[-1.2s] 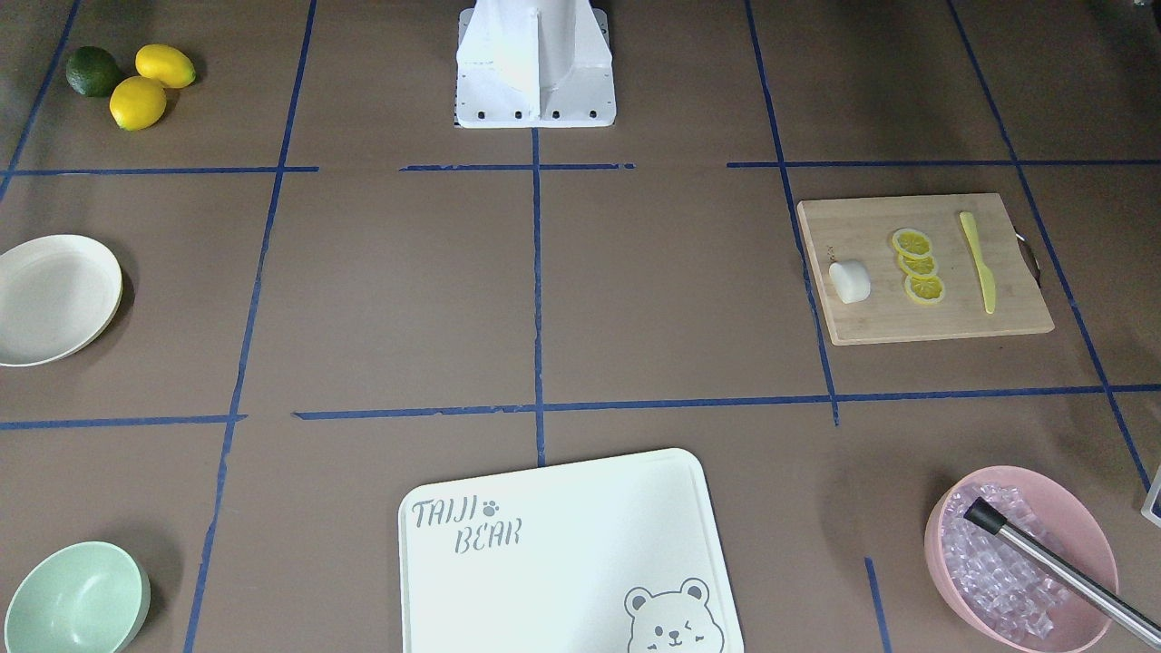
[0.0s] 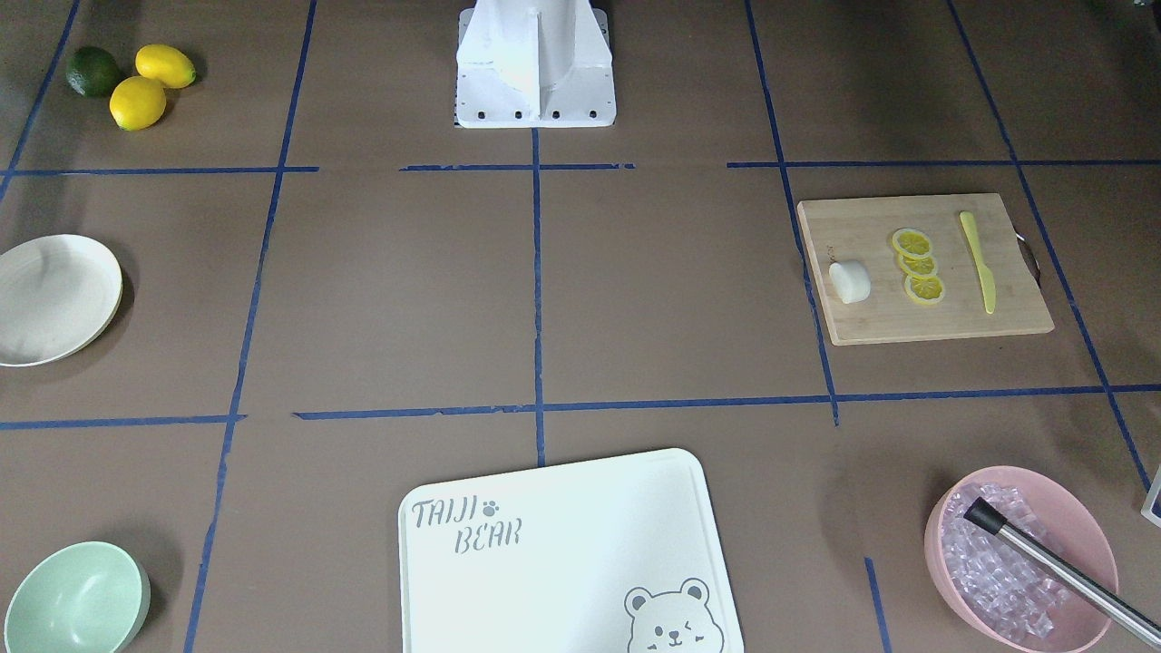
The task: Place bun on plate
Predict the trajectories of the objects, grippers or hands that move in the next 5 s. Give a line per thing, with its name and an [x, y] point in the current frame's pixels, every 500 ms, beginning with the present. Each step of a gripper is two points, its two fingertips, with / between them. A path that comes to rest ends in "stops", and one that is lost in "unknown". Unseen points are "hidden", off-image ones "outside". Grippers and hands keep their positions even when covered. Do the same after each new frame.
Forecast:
round white plate: [51, 299] [66, 299] [82, 298] [97, 298] [274, 293] [436, 281] [529, 274] [538, 275] stops
robot's right gripper: outside outside outside [21, 306]/[19, 307] [188, 302]/[185, 303] [404, 286]/[402, 286] [475, 268]/[473, 268] [476, 270]/[474, 270] [482, 272]/[453, 271] [438, 292]/[377, 287] [239, 340]/[164, 346]

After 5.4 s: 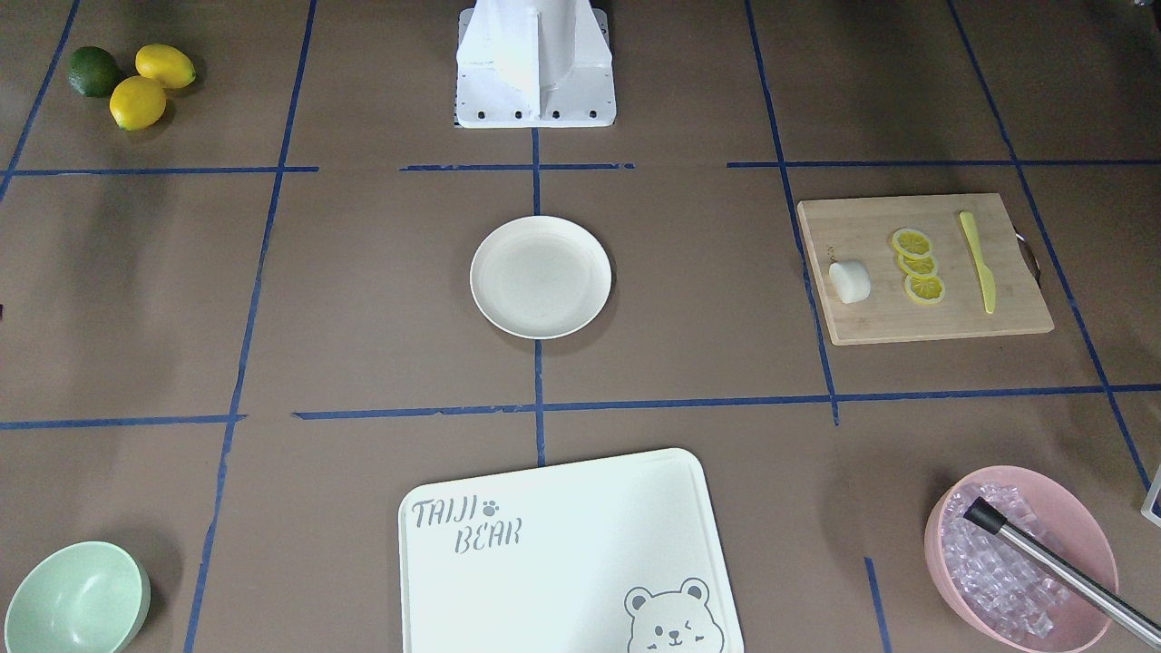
small white bun: [849, 281] [849, 281] [849, 281] [849, 281] [849, 281] [849, 281] [814, 279] [736, 276] [657, 272] [606, 271] [568, 271]
robot's left gripper: outside outside [1089, 281]/[1024, 265] [958, 281]/[897, 283] [896, 278]/[838, 282] [877, 277]/[827, 281] [848, 280]/[829, 281] [807, 286]/[794, 287] [687, 270]/[671, 273] [566, 261]/[548, 265] [548, 261]/[521, 267]
robot's right gripper: [5, 317]/outside outside outside outside stops

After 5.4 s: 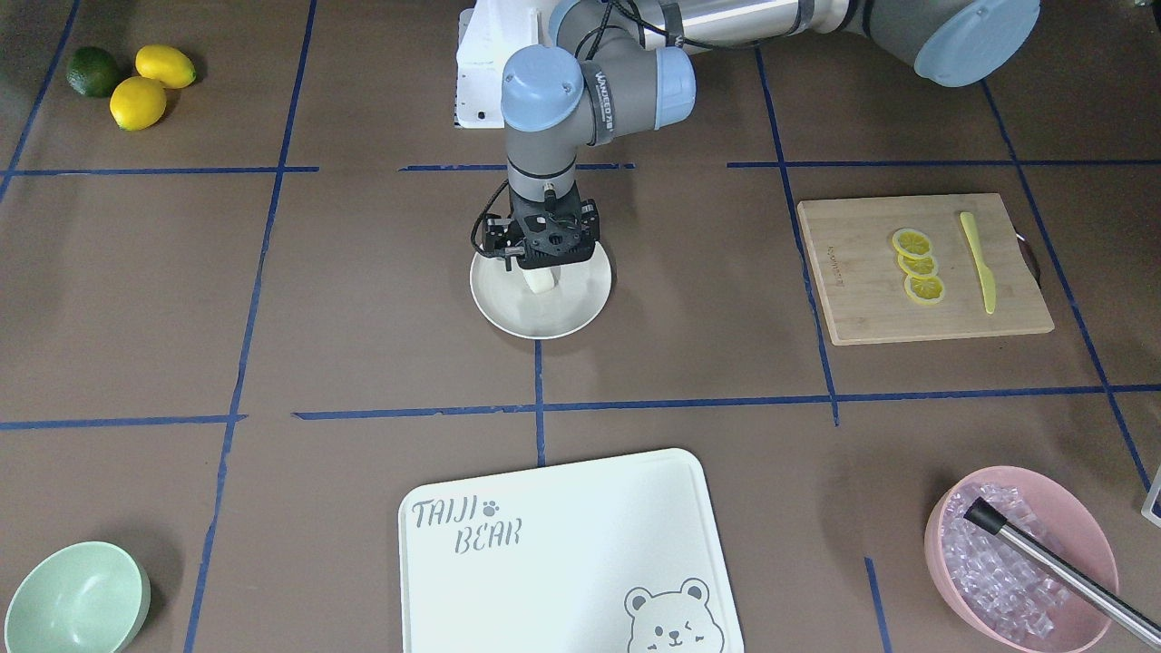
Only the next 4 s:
robot's left gripper: [570, 257]/[511, 266] [687, 249]/[624, 244] [890, 255]/[827, 232] [1131, 218]/[1062, 199] outside/[1143, 184] outside stops

